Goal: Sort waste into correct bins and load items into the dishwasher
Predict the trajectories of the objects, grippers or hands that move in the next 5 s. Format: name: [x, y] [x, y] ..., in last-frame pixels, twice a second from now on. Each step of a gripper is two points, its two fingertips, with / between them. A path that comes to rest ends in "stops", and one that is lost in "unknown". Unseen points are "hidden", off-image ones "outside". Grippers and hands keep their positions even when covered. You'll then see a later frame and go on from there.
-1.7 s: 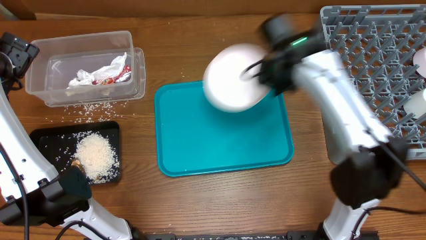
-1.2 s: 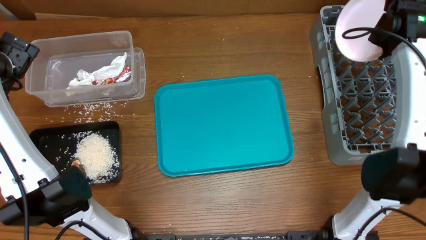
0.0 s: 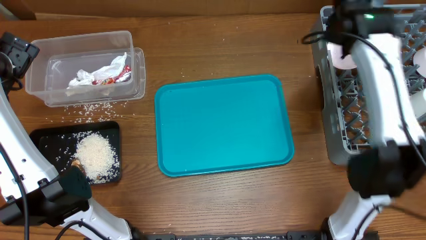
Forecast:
pale pink plate: [353, 38] [355, 38] [352, 35] [343, 28] stops
robot's right gripper: [345, 32]/[380, 41] outside [376, 39]/[376, 39] [389, 37]/[389, 37] [387, 79]/[387, 79] [348, 147]/[393, 152] [349, 148]/[393, 153] [318, 149]/[356, 142] [301, 140]/[335, 127] [316, 132]/[349, 133] [319, 132]/[354, 134]

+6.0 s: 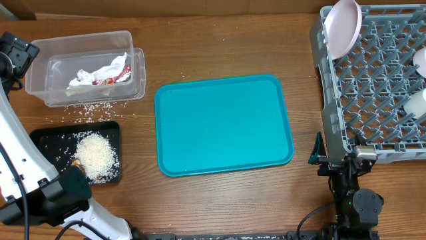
robot's left gripper: [7, 95]/[29, 58] [7, 95]/[29, 58] [11, 106]/[36, 70] [45, 128]/[73, 96] [113, 128]/[144, 119] [124, 137]/[157, 135] [123, 145]/[157, 145] [117, 141]/[154, 141] stops

